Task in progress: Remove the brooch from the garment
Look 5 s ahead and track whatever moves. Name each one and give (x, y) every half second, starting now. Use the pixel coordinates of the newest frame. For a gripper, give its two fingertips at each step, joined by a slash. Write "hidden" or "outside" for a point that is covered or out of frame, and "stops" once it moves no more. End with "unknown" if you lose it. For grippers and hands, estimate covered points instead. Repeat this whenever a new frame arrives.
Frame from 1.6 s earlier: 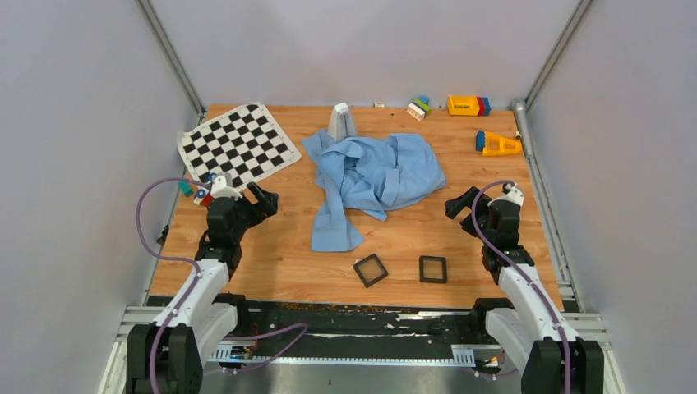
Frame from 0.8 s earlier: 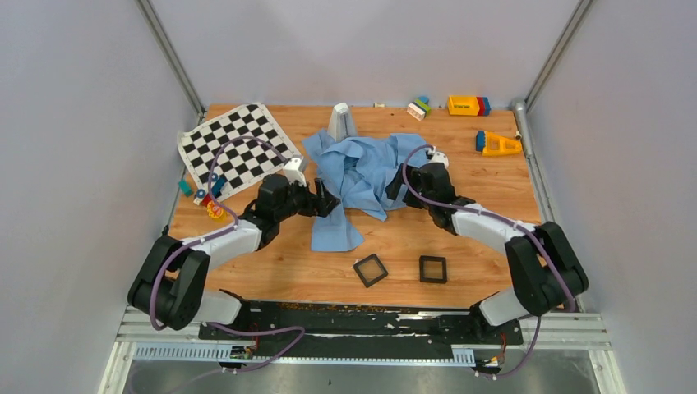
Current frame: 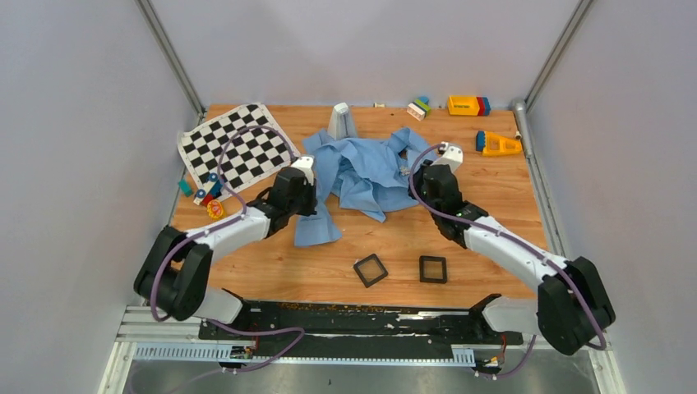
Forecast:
light blue shirt: (362, 178) (364, 171) (367, 163) (359, 163) (355, 166) (353, 178) (359, 191) (363, 199) (365, 204) (367, 206) (370, 212)
small gold brooch: (404, 170) hidden hidden hidden hidden hidden hidden hidden (418, 210) (399, 216) (392, 229)
robot's left gripper: (315, 201)/(315, 201) (233, 129)/(233, 129) (181, 126)/(181, 126) (149, 137)/(149, 137) (194, 109)/(194, 109) (236, 185)/(236, 184) (271, 204)/(301, 200) (330, 186)/(357, 193) (355, 189)/(369, 195) (340, 232)/(340, 232) (333, 231)/(333, 231)
robot's right gripper: (413, 177)/(415, 177) (452, 90)/(454, 91) (455, 86)/(457, 87) (441, 97)/(442, 98) (376, 76)/(377, 77) (427, 135)/(428, 136) (435, 205)/(451, 225) (430, 171)/(460, 182) (419, 192)/(437, 194) (461, 154)/(462, 155) (432, 185)/(457, 198)

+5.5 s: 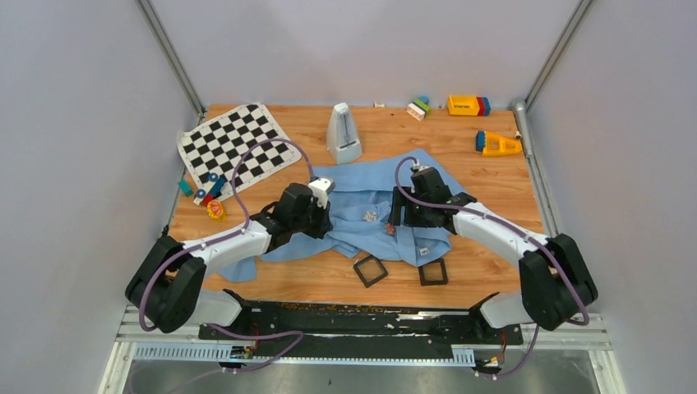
light blue shirt: (368, 213) (353, 209) (337, 207) (340, 213) (346, 214) (346, 214) (346, 214) (342, 215) (335, 215) stops
small gold brooch: (390, 229) (373, 210) (359, 201) (369, 228) (369, 229) (368, 229) (366, 227) (363, 226) (360, 226) (357, 228) (353, 229)
robot's left gripper: (332, 227)/(332, 227) (323, 226)/(323, 226) (290, 212)/(303, 212) (321, 221)/(339, 231) (332, 229)/(348, 240) (333, 236)/(340, 240) (333, 237)/(335, 238) (328, 224)/(340, 228) (345, 232)/(359, 235) (355, 228)/(372, 227) (353, 223)/(358, 222)
robot's right gripper: (391, 220)/(414, 221) (399, 213)/(400, 213) (380, 196)/(380, 196) (391, 234)/(401, 236) (376, 208)/(402, 211) (366, 219)/(387, 219) (360, 217)/(361, 217) (356, 195)/(357, 195) stops

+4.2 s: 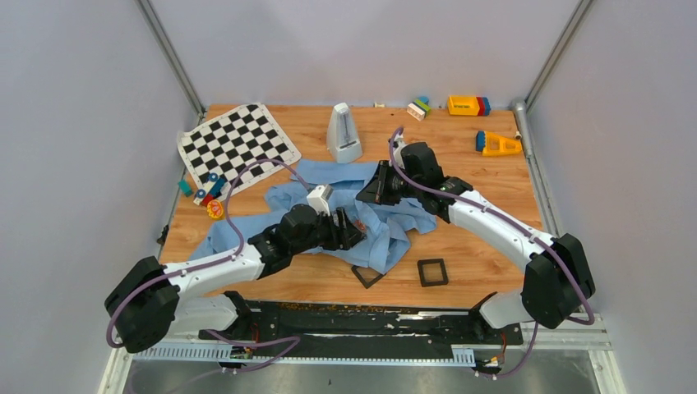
small gold brooch: (359, 226) (356, 228) (352, 230) (348, 231) (349, 236) (351, 241) (352, 242) (349, 240) (344, 237) (339, 233) (348, 236)
robot's left gripper: (349, 234)/(366, 235) (355, 226)/(369, 223) (351, 222)/(353, 222) (347, 232)/(347, 232) (348, 235)/(348, 235) (352, 242)/(352, 242) (352, 239)/(352, 239) (351, 238)/(351, 238) (331, 226)/(331, 226) (329, 226)/(329, 226) (344, 235)/(344, 235)
robot's right gripper: (358, 197)/(359, 197) (357, 199)/(357, 199) (359, 198)/(360, 198) (357, 214)/(376, 215) (356, 234)/(371, 231) (354, 240)/(362, 236) (354, 240)/(357, 238) (353, 241)/(359, 237) (355, 240)/(361, 237) (359, 233)/(366, 228) (358, 236)/(360, 232)

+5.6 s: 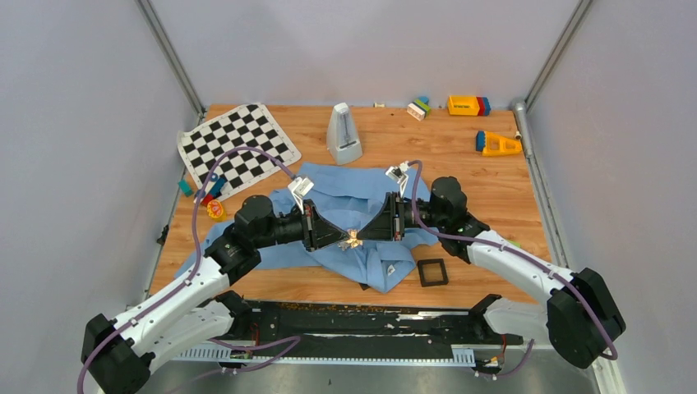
small gold brooch: (353, 238) (351, 236) (352, 235) (352, 235) (352, 236) (352, 236) (352, 236) (352, 236) (354, 235) (356, 234) (381, 235)
robot's left gripper: (349, 235)/(349, 235) (339, 234)/(344, 238) (344, 235)/(353, 241) (345, 232)/(353, 237) (343, 232)/(350, 235) (334, 231)/(345, 238) (341, 234)/(347, 238) (345, 235)/(346, 236) (346, 236)/(346, 236) (347, 236)/(348, 237) (336, 265)/(356, 271)
robot's right gripper: (356, 235)/(357, 234) (356, 232)/(356, 232) (355, 232)/(356, 232) (355, 233)/(355, 233) (355, 233)/(355, 232) (356, 233)/(357, 233) (355, 233)/(356, 233) (355, 234)/(355, 234) (354, 234)/(355, 234) (356, 235)/(356, 235) (391, 230)/(391, 230)

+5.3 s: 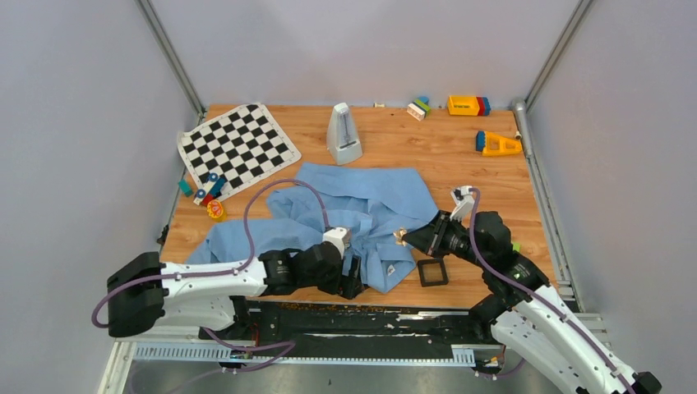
light blue shirt: (333, 223) (337, 220) (333, 209) (328, 198) stops
small gold brooch: (401, 236) (408, 243) (407, 249) (406, 255) (406, 258) (411, 251) (422, 244) (428, 244) stops
robot's left gripper: (337, 279)/(363, 288) (350, 258)/(371, 263) (353, 237)/(353, 237) (317, 169)/(320, 169) (322, 218)/(346, 232) (350, 250)/(350, 279) (360, 261)/(352, 282) (360, 268)/(353, 281) (362, 274)/(357, 283) (361, 279)/(356, 287) (359, 282)/(359, 282)
robot's right gripper: (403, 237)/(404, 237) (411, 245)/(412, 245) (413, 248)/(413, 248) (408, 257)/(408, 257) (409, 258)/(409, 258) (414, 252)/(415, 252) (430, 244)/(431, 244) stops

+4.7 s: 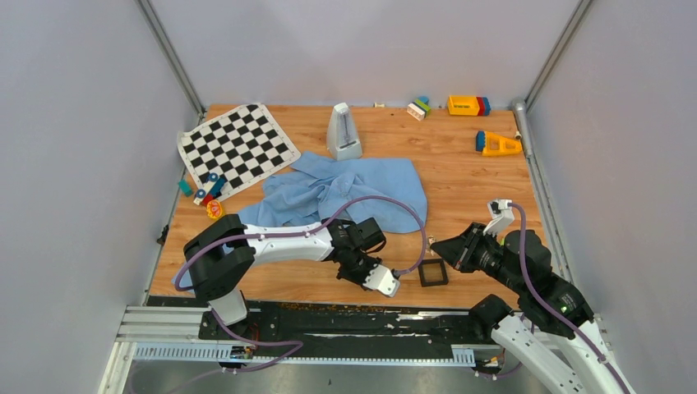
small gold brooch: (429, 245) (426, 249) (416, 253) hidden hidden (388, 268) hidden hidden (387, 270) stops
black square display box: hidden hidden (363, 262) (364, 256) (370, 260) (379, 258) (385, 260) stops
robot's left gripper: (360, 280)/(358, 284) (363, 278)/(363, 278) (367, 271)/(367, 271) (366, 248)/(366, 248) (371, 250)/(371, 250) (375, 245)/(375, 245) (383, 251)/(383, 251) stops
robot's right gripper: (432, 246)/(433, 246) (430, 247)/(430, 247) (422, 250)/(422, 250) (400, 259)/(401, 259) (394, 255)/(395, 255) (390, 262)/(391, 262) (399, 267)/(400, 268) (394, 263)/(398, 264) (388, 257)/(395, 259) (387, 271)/(397, 272) (385, 289)/(386, 289)

